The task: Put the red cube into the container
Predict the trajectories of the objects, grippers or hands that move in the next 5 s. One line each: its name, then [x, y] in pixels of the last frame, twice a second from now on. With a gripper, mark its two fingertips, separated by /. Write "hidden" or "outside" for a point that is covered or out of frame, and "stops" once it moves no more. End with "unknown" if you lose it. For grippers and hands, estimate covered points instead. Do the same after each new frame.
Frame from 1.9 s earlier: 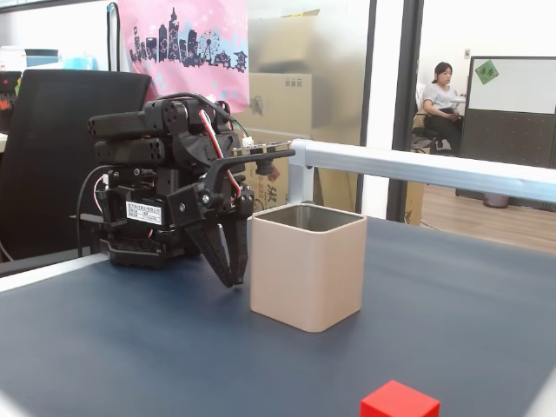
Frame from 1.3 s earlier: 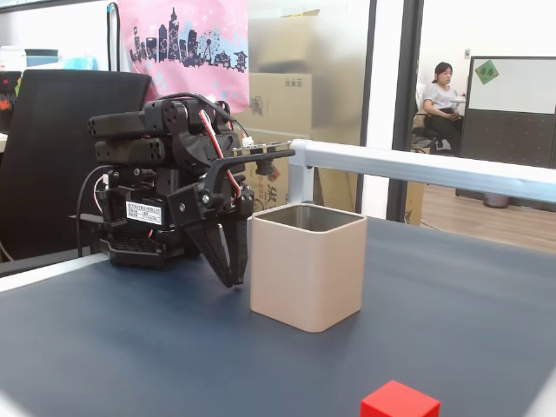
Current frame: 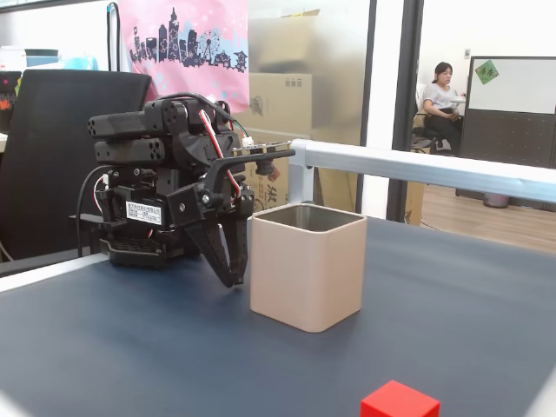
black robot gripper: [229, 286]/[239, 282] [229, 286]/[239, 282] [196, 290]/[208, 288] [182, 234]/[198, 237] [195, 229]/[225, 229] [251, 300]/[309, 285] [312, 369]/[390, 339] [356, 404]/[430, 370] [374, 415]/[445, 389] [375, 415]/[432, 399] [375, 415]/[419, 408]

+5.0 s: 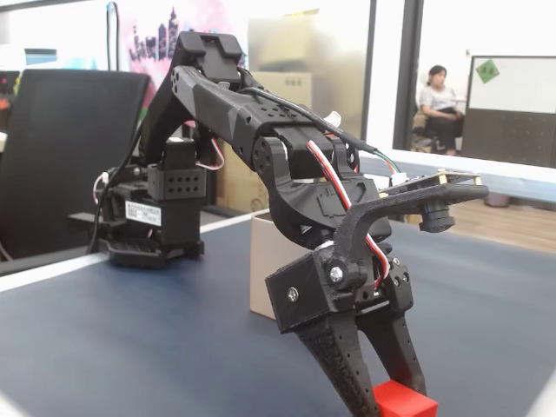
red cube: [398, 415] [398, 276] [360, 212] [327, 179] [312, 188] hidden hidden hidden hidden hidden hidden
black robot gripper: [375, 415]/[419, 408] [381, 284]/[422, 260] [349, 218]/[375, 201] [319, 184]/[338, 172] [303, 193]/[326, 182] [304, 193]/[335, 184] [296, 193]/[328, 186] [275, 192]/[299, 189] [254, 191]/[269, 191] [234, 252]/[247, 251] [227, 288]/[238, 285]

